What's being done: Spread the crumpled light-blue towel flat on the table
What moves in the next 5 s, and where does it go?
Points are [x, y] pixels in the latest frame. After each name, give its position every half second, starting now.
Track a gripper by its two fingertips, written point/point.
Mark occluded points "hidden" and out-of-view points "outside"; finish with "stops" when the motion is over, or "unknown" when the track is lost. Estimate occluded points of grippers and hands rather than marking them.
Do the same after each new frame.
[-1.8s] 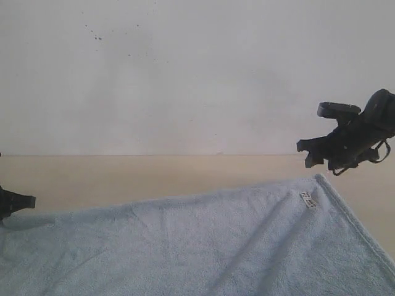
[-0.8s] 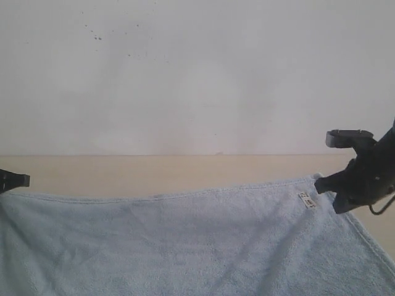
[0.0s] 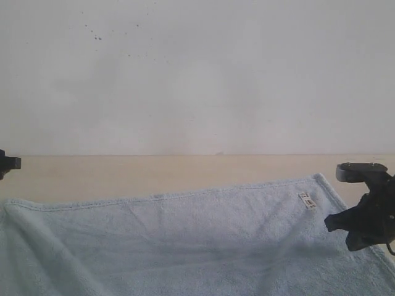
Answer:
robot's left gripper: outside/[10, 166] outside/[12, 231] outside outside outside outside outside outside outside outside outside
robot's right gripper: [349, 249]/[349, 249] [362, 266]/[362, 266] [372, 270]/[373, 270] [361, 265]/[361, 265] [360, 265]/[361, 265] [360, 264]/[361, 264] [365, 269]/[365, 269] outside outside outside [380, 210]/[380, 210]

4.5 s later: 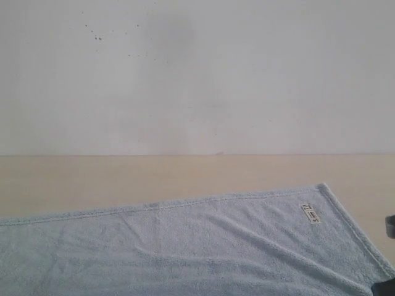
robot's right gripper: outside [380, 210]/[380, 210] [330, 182]/[330, 182] [318, 196]/[319, 196] [337, 174]/[337, 174] [328, 96]/[329, 96] [374, 36]/[374, 36] outside outside outside outside

